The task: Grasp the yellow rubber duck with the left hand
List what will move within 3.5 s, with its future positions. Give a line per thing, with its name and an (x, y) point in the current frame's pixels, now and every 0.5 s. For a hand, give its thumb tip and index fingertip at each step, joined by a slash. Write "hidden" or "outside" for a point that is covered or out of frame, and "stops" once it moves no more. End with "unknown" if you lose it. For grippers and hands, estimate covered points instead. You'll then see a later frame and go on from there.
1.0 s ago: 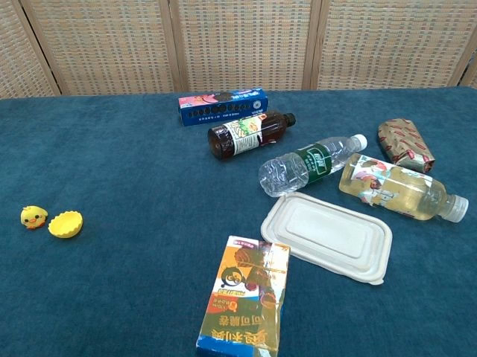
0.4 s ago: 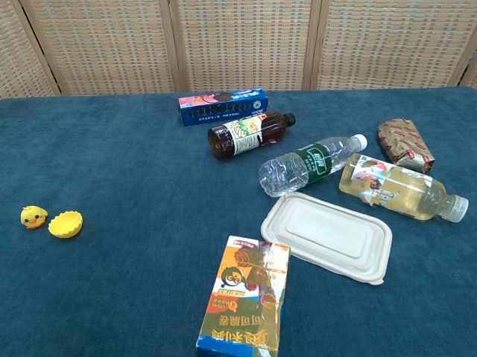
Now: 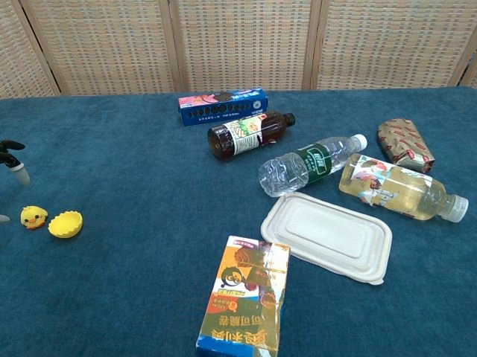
yellow rubber duck: (34, 217) (34, 217) (34, 217) (34, 199) (49, 197) (59, 214) (64, 220) (65, 221)
left robot hand: (8, 219)/(27, 183) (22, 222)/(36, 194) (32, 225)/(41, 206) (32, 207)/(40, 187) (45, 206)/(55, 185) (54, 224)/(67, 197) (53, 237)/(80, 180) outside

